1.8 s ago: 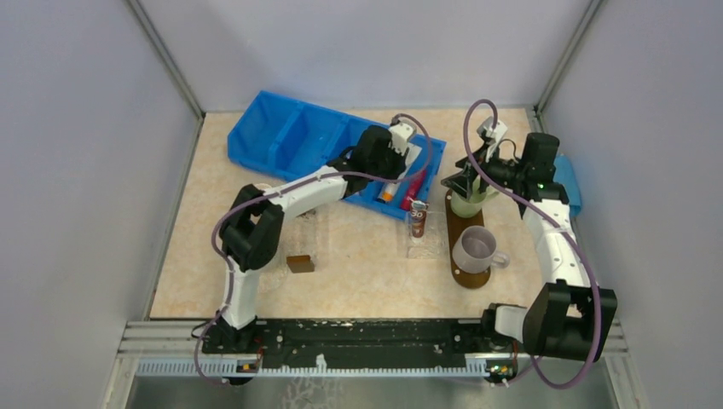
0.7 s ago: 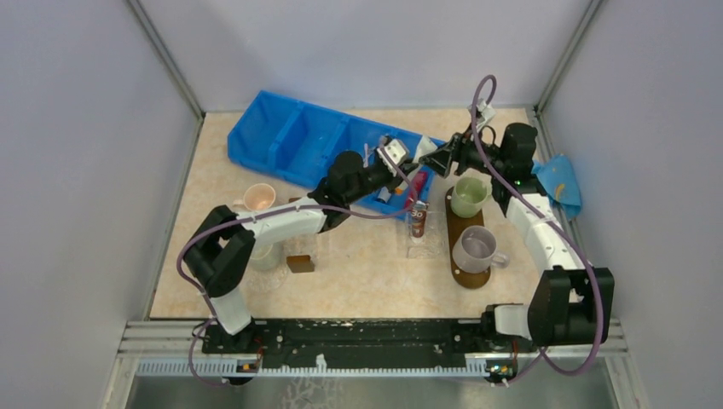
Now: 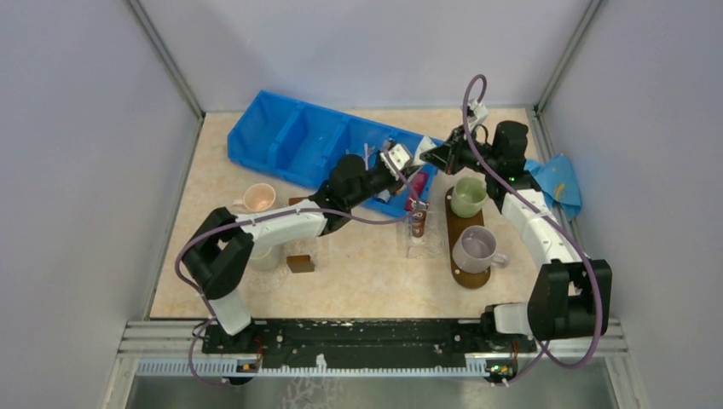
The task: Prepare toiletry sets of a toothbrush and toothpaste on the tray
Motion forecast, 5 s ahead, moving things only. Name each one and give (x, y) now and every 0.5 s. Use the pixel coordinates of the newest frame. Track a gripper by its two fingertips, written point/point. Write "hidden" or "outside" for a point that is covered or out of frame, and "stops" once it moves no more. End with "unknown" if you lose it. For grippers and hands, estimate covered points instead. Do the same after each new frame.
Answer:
white toothpaste tube with orange cap: (415, 162) (412, 162) (410, 188) (418, 206) (422, 217) (424, 222) (423, 225) (422, 230) stops
robot's left gripper: (416, 161)/(420, 167) (393, 145)/(414, 174) (365, 132)/(392, 157) (351, 130)/(378, 152) (352, 132)/(378, 153) (352, 132)/(379, 154) (353, 132)/(379, 154) (352, 132)/(379, 154) (354, 133)/(380, 155) (361, 133)/(386, 155) (371, 133)/(394, 154)
robot's right gripper: (421, 154)/(421, 154) (418, 155)/(418, 155) (418, 176)/(418, 175) (424, 195)/(424, 194) (427, 207)/(427, 206) (427, 211)/(428, 210) (427, 215)/(427, 214) (425, 219)/(425, 215) (424, 225)/(425, 213) (427, 220)/(428, 206) (433, 210)/(435, 196)

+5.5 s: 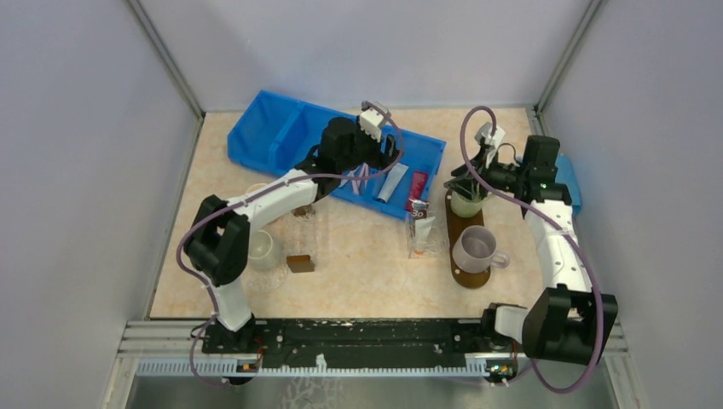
robot's left gripper: (386, 141)/(403, 154) (399, 154)/(412, 163) (399, 159)/(412, 168) (398, 165)/(409, 175) (394, 171)/(404, 181) (397, 174)/(399, 175) (394, 173)/(397, 176) (394, 167)/(406, 180) (389, 172)/(398, 183) (390, 170)/(396, 179) (391, 171)/(395, 176)

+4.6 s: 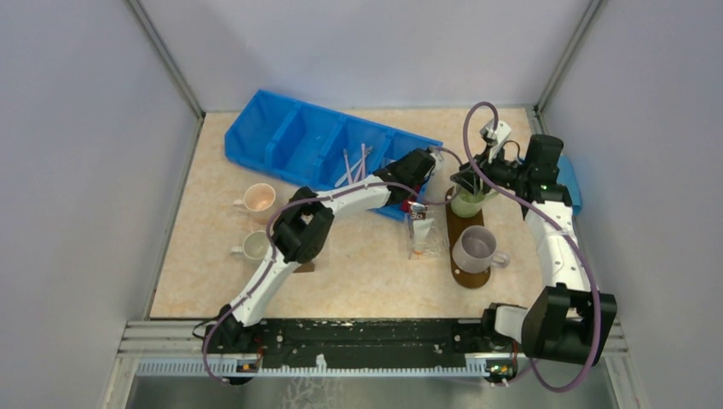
white toothpaste tube with dark cap: hidden hidden hidden hidden hidden (387, 157) (398, 162) (406, 167) (408, 170) (408, 174) (407, 179)
robot's left gripper: (390, 170)/(396, 178) (391, 170)/(394, 175) (393, 174)/(393, 174) (390, 172)/(390, 172) (389, 167)/(389, 167) (391, 154)/(391, 154) (396, 155)/(396, 155) (403, 162)/(403, 162) (404, 165)/(404, 165) (397, 158)/(406, 171) (400, 149)/(410, 167)
robot's right gripper: (452, 176)/(459, 168) (452, 175)/(460, 168) (452, 176)/(460, 168) (452, 176)/(460, 168) (451, 176)/(458, 168) (447, 173)/(455, 164) (416, 178)/(429, 163) (404, 183)/(412, 166) (399, 185)/(400, 179) (400, 188)/(400, 187) (400, 192)/(400, 191)

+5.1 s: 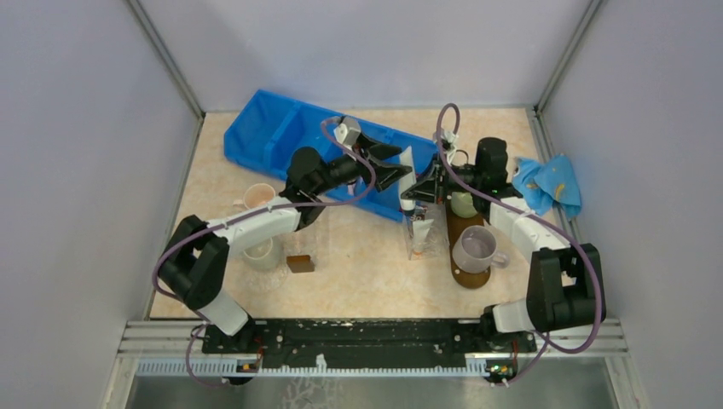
white toothpaste tube with dark cap: (407, 180) (404, 181) (398, 185) (377, 187) (330, 194) (297, 199) (287, 197) (292, 198) (294, 201) (296, 204) (298, 208)
robot's left gripper: (401, 150)/(411, 167) (410, 158)/(410, 158) (401, 165)/(401, 165) (378, 164)/(378, 164) (320, 172)/(320, 172) (288, 185)/(288, 185) (280, 180)/(280, 180) (285, 179)/(285, 179) (287, 182)/(287, 182) (284, 184)/(292, 185) (269, 171)/(302, 178)
robot's right gripper: (400, 193)/(400, 192) (400, 192)/(401, 191) (400, 196)/(401, 183) (405, 205)/(404, 188) (409, 206)/(411, 187) stops

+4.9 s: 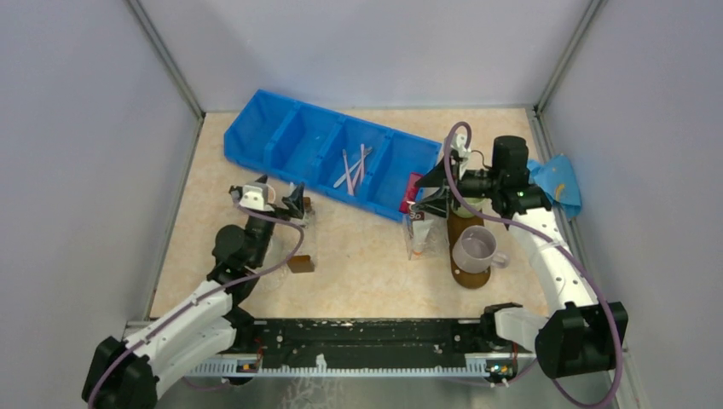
red toothpaste tube: (411, 192) (411, 192) (411, 192) (411, 192) (411, 192) (411, 192) (411, 192) (411, 192) (409, 191) (402, 188) (395, 176)
robot's left gripper: (269, 175)/(302, 182) (310, 151)/(336, 164) (378, 104)/(397, 116) (396, 150)/(409, 158) (404, 156)/(416, 164) (403, 163)/(414, 171) (403, 173)/(414, 181) (405, 180)/(416, 188) (407, 183)/(416, 189) (402, 181)/(406, 183) (399, 164)/(403, 166)
robot's right gripper: (412, 204)/(415, 184) (425, 194)/(430, 175) (456, 169)/(467, 155) (473, 168)/(487, 157) (475, 169)/(489, 159) (475, 170)/(489, 160) stops

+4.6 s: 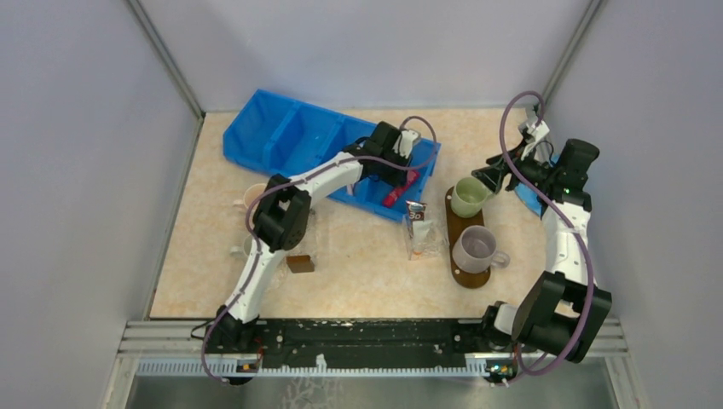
red toothpaste tube: (400, 188) (394, 172) (388, 157) (396, 162) (408, 171) (413, 175) (413, 186) (413, 190) (413, 192) (413, 193) (406, 194)
robot's left gripper: (401, 181)/(404, 183) (399, 156)/(402, 158) (385, 148)/(388, 150) (393, 153)/(394, 155) (406, 164)/(408, 166) (411, 166)/(412, 169) (404, 153)/(404, 172) (415, 171)/(410, 181) (417, 178)/(414, 184) (416, 181)/(415, 184) (410, 183)/(409, 185)
robot's right gripper: (473, 171)/(486, 160) (470, 173)/(482, 162) (447, 178)/(457, 161) (420, 187)/(424, 166) (406, 194)/(407, 174) (401, 188)/(401, 185) (403, 202)/(402, 199) (404, 206)/(403, 202) (403, 207)/(402, 204) (404, 211)/(401, 202) (408, 216)/(404, 193)

